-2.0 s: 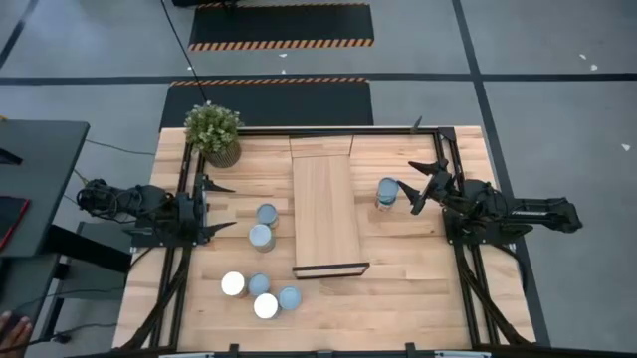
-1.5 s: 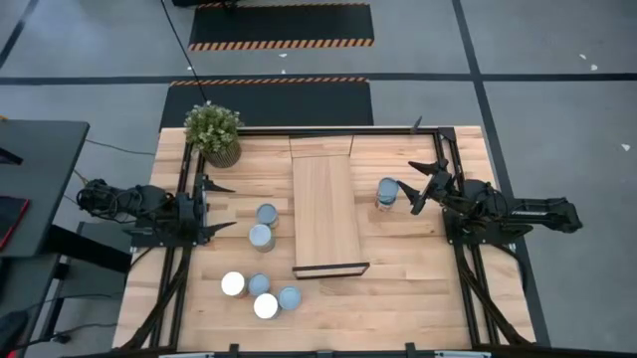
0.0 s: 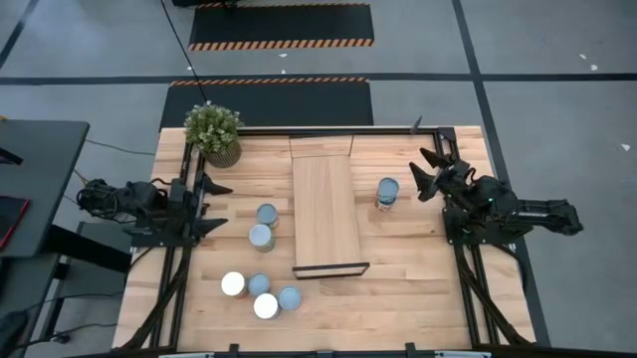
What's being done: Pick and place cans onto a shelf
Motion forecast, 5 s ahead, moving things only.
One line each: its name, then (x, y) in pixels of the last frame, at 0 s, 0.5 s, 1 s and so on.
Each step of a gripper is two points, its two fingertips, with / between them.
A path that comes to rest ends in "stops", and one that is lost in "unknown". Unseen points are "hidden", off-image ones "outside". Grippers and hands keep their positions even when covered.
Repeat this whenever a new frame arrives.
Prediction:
short can with grey lid: (387, 190) (387, 190) (387, 190) (387, 190) (387, 190) (387, 190) (387, 190) (378, 182) (356, 180) (332, 180) (326, 179)
robot's left gripper: (233, 190)/(227, 218) (233, 188)/(229, 218) (239, 186)/(238, 217) stops
robot's right gripper: (408, 163)/(419, 149) (396, 174)/(405, 155) (380, 179)/(391, 162) (376, 186)/(386, 166) (374, 192)/(383, 174) (381, 196)/(391, 178) (384, 197)/(392, 180) (376, 187)/(383, 171) (342, 187)/(348, 170) (323, 189)/(330, 169) (334, 183)/(340, 162)

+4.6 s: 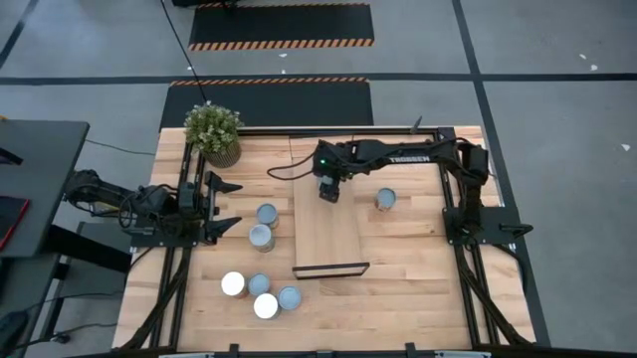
short can with grey lid: (327, 180) (326, 179) (322, 182) (316, 185) (313, 185) (313, 185) (313, 185) (313, 185) (312, 185) (308, 185) (305, 185)
robot's right gripper: (322, 188)/(329, 168) (341, 183)/(347, 161) (335, 184)/(338, 163) (332, 195)/(333, 173) (322, 194)/(321, 172) (319, 198)/(314, 176) (320, 194)/(312, 174) (305, 185)/(300, 165) (325, 185)/(320, 165) (324, 190)/(321, 170) (314, 196)/(312, 176)

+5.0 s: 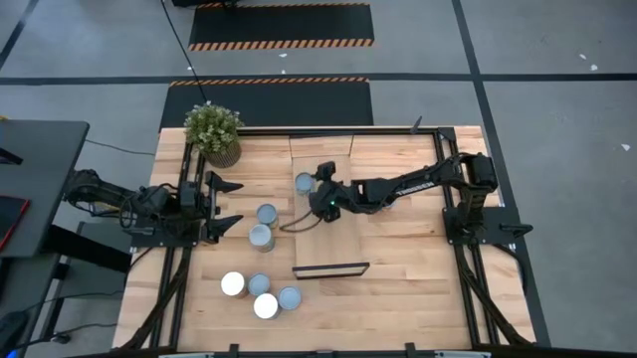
short can with grey lid: (305, 185) (304, 185) (304, 181) (304, 179) (305, 173) stops
robot's right gripper: (314, 196)/(312, 176) (304, 198)/(299, 178) (298, 188)/(294, 169) (297, 182)/(293, 162) (307, 185)/(302, 165) (312, 190)/(305, 170) (348, 197)/(350, 176) (369, 201)/(376, 182) (381, 204)/(390, 186) (385, 203)/(399, 190) (387, 203)/(398, 191)

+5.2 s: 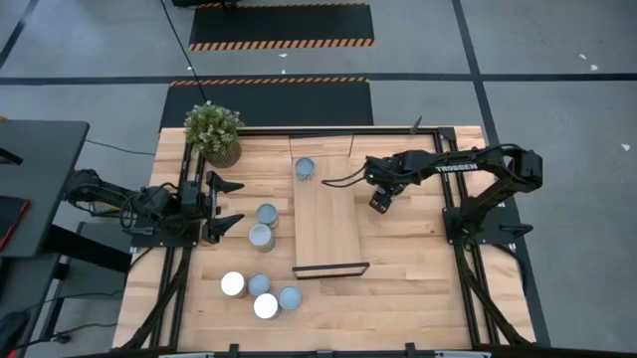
short can with pinkish label: (383, 194) hidden hidden hidden hidden hidden hidden hidden (335, 169) stops
robot's left gripper: (245, 186)/(244, 215) (244, 185)/(244, 214) (245, 186)/(245, 214) (245, 186)/(245, 214) (247, 187)/(247, 216) (246, 187)/(246, 216) (249, 190)/(250, 219) (249, 184)/(257, 208) (258, 201)/(263, 222) (255, 233)/(261, 255) (217, 284)/(231, 302)
robot's right gripper: (378, 199)/(386, 184) (344, 186)/(345, 168) (337, 185)/(335, 165) (337, 178)/(336, 156) (319, 183)/(318, 158) (305, 201)/(300, 176) (312, 198)/(308, 173) (321, 200)/(319, 177) (326, 202)/(328, 176) (335, 205)/(336, 179) (330, 208)/(330, 181)

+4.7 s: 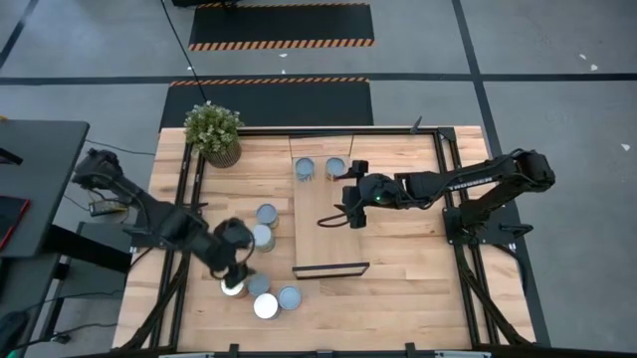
tall can with orange label: (235, 285) (235, 285) (235, 285) hidden hidden hidden (290, 192) (299, 190) (312, 187) (321, 185) (321, 183)
robot's left gripper: (248, 253)/(255, 276) (206, 292)/(224, 309) (216, 285)/(235, 301) (227, 278)/(246, 293) (228, 280)/(243, 293) (231, 248)/(247, 264) (277, 195)/(292, 211) (297, 180)/(312, 194) (307, 179)/(320, 196) stops
robot's right gripper: (335, 205)/(336, 179) (328, 208)/(328, 181) (328, 213)/(326, 186) (329, 215)/(326, 188) (330, 211)/(329, 185) (334, 209)/(331, 182) (328, 207)/(325, 180) (324, 200)/(329, 172) (321, 201)/(326, 173) (316, 199)/(321, 172) (316, 197)/(319, 173)

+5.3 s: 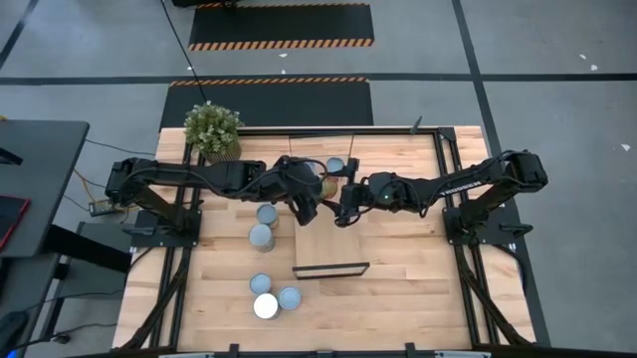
tall can with orange label: (321, 184) (322, 183) (332, 181) (338, 194) (340, 196) (346, 193) (350, 189) (342, 192) stops
robot's left gripper: (312, 181)/(323, 202) (306, 176)/(317, 198) (291, 177)/(304, 200) (301, 171)/(316, 192) (301, 183)/(313, 206) (296, 201)/(307, 223) (295, 194)/(301, 221) (276, 189)/(281, 216) stops
robot's right gripper: (317, 197)/(320, 173) (319, 194)/(323, 171) (333, 194)/(337, 171) (334, 206)/(336, 182) (332, 208)/(335, 184) (342, 203)/(345, 182) (343, 200)/(349, 181) (336, 204)/(342, 185) stops

